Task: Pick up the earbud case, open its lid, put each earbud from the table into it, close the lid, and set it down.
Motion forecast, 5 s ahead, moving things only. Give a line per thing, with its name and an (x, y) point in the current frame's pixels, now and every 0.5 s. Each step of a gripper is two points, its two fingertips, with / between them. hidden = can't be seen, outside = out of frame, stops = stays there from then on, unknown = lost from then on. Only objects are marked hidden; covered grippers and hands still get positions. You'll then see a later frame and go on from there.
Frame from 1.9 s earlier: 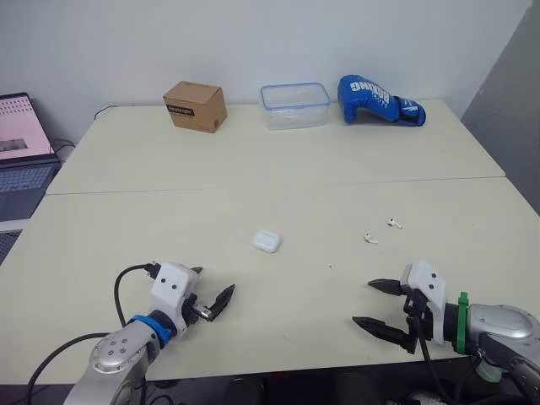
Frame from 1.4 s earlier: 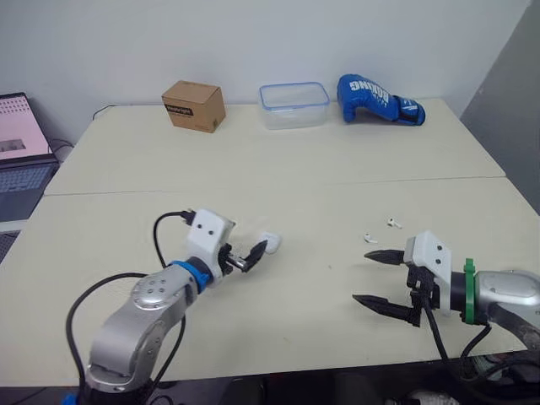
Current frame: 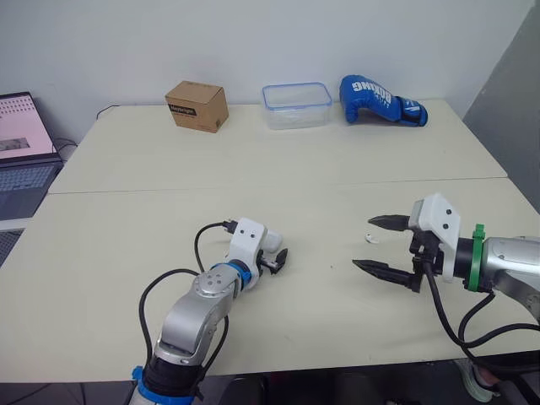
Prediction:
white earbud case: (267, 241) (267, 241) (261, 235) (260, 219) (279, 214) (294, 221) (298, 224) (296, 225) (294, 232) (304, 251) (299, 253)
left gripper: (256, 231)/(288, 248) (257, 234)/(282, 246) (252, 229)/(273, 241) (252, 210)/(271, 230) (276, 198)/(289, 229) (293, 204)/(302, 239) (298, 206)/(306, 242) (296, 207)/(306, 247) (288, 213)/(301, 262) (273, 225)/(280, 266) (278, 234)/(283, 265)
right gripper: (367, 221)/(352, 261) (366, 223)/(352, 264) (360, 222)/(345, 260) (338, 225)/(325, 248) (313, 233)/(304, 240) (300, 231)/(293, 234) (297, 230)/(290, 233) (297, 231)/(291, 235) (296, 237)/(290, 244) (308, 247)/(305, 264) (303, 247)/(300, 264)

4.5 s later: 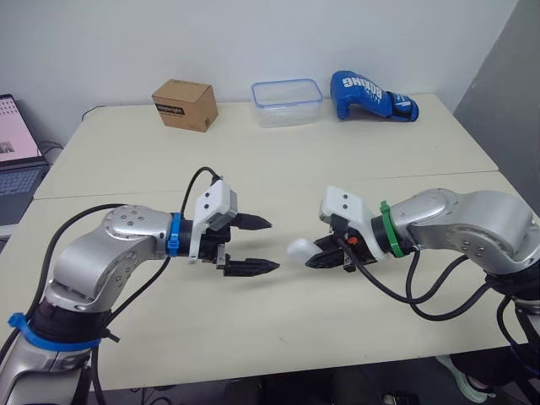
white earbud case: (304, 251) (299, 253) (294, 254) (290, 253) (289, 252) (288, 251) (289, 239) (290, 229) (287, 233) (286, 233) (280, 221)
left gripper: (273, 225)/(280, 266) (278, 234)/(283, 265) (284, 244)/(286, 265) (285, 247)/(288, 264) (284, 246)/(288, 263) (282, 246)/(288, 262) (284, 237)/(290, 251) (286, 229)/(292, 242) (284, 233)/(290, 246) (283, 237)/(289, 249) (278, 226)/(284, 237)
right gripper: (308, 247)/(305, 264) (303, 247)/(300, 264) (298, 247)/(296, 265) (295, 246)/(293, 264) (295, 242)/(293, 262) (296, 237)/(295, 261) (298, 225)/(295, 249) (299, 214)/(293, 237) (294, 214)/(289, 238) (308, 199)/(301, 220) (341, 208)/(334, 226)

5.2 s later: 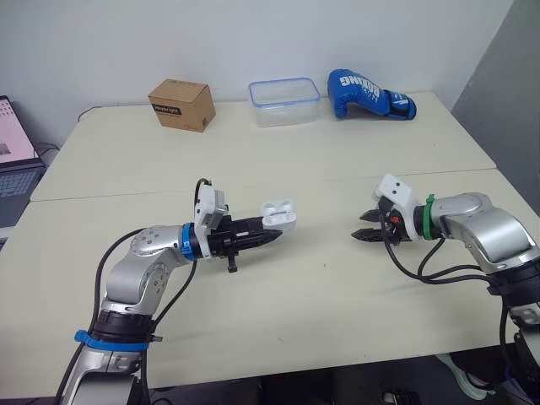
white earbud case: (278, 216) (279, 222) (279, 224) (280, 226) (282, 229) (284, 231) (284, 228) (283, 221) (285, 222) (287, 223) (289, 224)
white earbud: hidden (365, 235) (364, 233) (377, 254) (385, 270) (387, 274) (389, 274) (389, 274) hidden hidden hidden
left gripper: (277, 220)/(283, 232) (277, 226)/(283, 239) (277, 228)/(283, 240) (278, 230)/(284, 243) (279, 233)/(285, 246) (281, 235)/(287, 248) (281, 232)/(287, 245) (280, 224)/(285, 237) (282, 226)/(287, 238) (285, 227)/(290, 239) (287, 228)/(292, 240)
right gripper: (359, 218)/(351, 235) (364, 224)/(357, 240) (363, 227)/(359, 237) (373, 249)/(372, 260) (380, 264)/(382, 275) (381, 263)/(388, 282) (383, 258)/(394, 288) (384, 260)/(395, 288) (384, 263)/(393, 287) (384, 266)/(392, 286) (385, 269)/(391, 285)

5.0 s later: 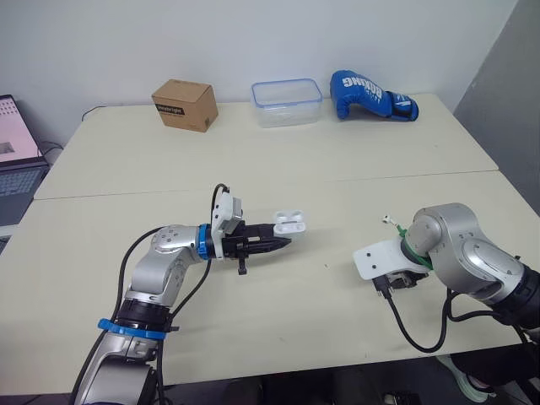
white earbud case: (289, 224) (289, 224) (289, 223) (289, 223) (290, 221) (291, 218) (293, 214) (295, 210) stops
white earbud: hidden hidden hidden (354, 246) (314, 210) (298, 196) (289, 207) (289, 204) (289, 203) (289, 205) (286, 208)
left gripper: (287, 228)/(292, 240) (287, 227)/(292, 240) (286, 227)/(291, 239) (286, 226)/(291, 238) (287, 224)/(293, 236) (289, 220)/(295, 232) (291, 216)/(298, 228) (293, 213)/(300, 225) stops
right gripper: (385, 269)/(391, 285) (374, 260)/(377, 273) (363, 250)/(363, 262) (352, 240)/(349, 250) (312, 205)/(307, 213) (298, 190)/(292, 198) (289, 201)/(283, 209) (288, 198)/(282, 206) (289, 197)/(281, 206) (298, 194)/(285, 208) (334, 193)/(322, 210)

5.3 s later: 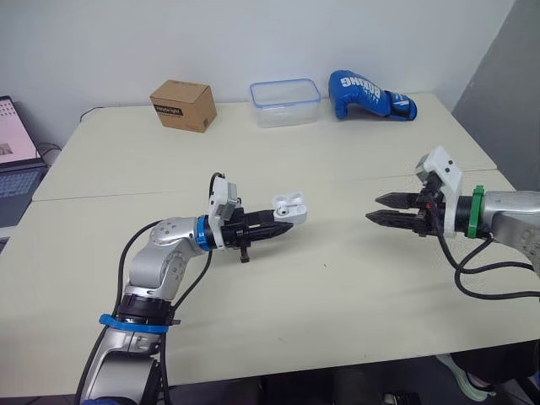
white earbud: hidden (388, 220) (388, 220) (388, 220) (387, 229) (387, 248) (388, 256) hidden hidden hidden hidden
right gripper: (375, 200)/(365, 215) (387, 206)/(367, 225) (390, 209)/(372, 227) (388, 213)/(376, 225) (386, 224)/(381, 233) (386, 242)/(385, 253) (386, 251)/(388, 262) (386, 248)/(392, 271) (386, 246)/(399, 273) (388, 245)/(404, 269) (387, 245)/(404, 268)

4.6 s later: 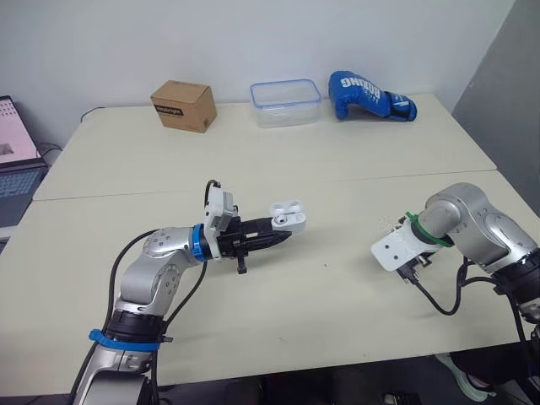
white earbud: hidden hidden hidden hidden hidden hidden (377, 246) (338, 235) (321, 223) (303, 210) (302, 208)
right gripper: (388, 245)/(405, 268) (387, 246)/(404, 268) (385, 246)/(401, 268) (384, 248)/(399, 268) (387, 251)/(397, 265) (390, 255)/(396, 262) (375, 241)/(376, 251) (337, 230)/(332, 239) (320, 218)/(315, 227) (303, 205)/(297, 214) (301, 202)/(296, 211)

